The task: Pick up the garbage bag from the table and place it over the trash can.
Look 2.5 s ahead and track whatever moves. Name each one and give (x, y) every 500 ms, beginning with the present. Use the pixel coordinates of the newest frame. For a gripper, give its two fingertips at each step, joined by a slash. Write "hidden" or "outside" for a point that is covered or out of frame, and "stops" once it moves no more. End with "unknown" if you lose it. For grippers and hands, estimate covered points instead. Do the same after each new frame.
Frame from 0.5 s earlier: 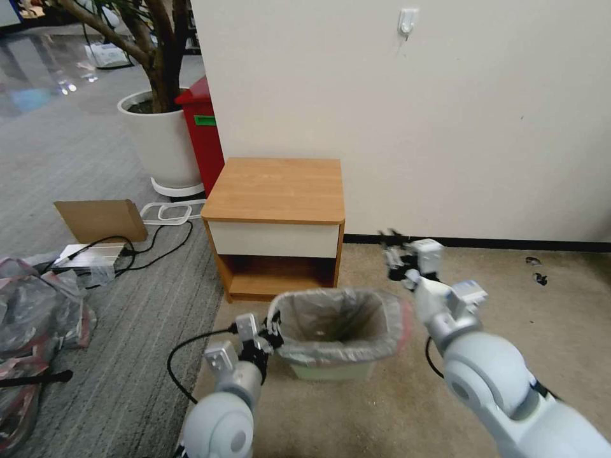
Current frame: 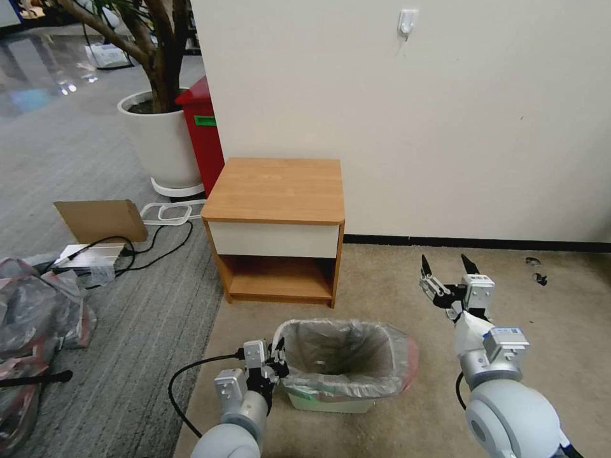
light green trash can with plastic liner: (342, 365) (329, 369) (325, 369) stops
robot's left gripper: (280, 341)/(283, 341) (266, 345)/(280, 343) (232, 331)/(268, 330) (140, 314)/(192, 320) (138, 321)/(191, 328) (138, 321)/(192, 328)
robot's right gripper: (464, 258)/(424, 258) (473, 261)/(423, 260) (470, 268)/(420, 265) (481, 298)/(431, 292) (489, 302)/(437, 295) (488, 302)/(437, 295)

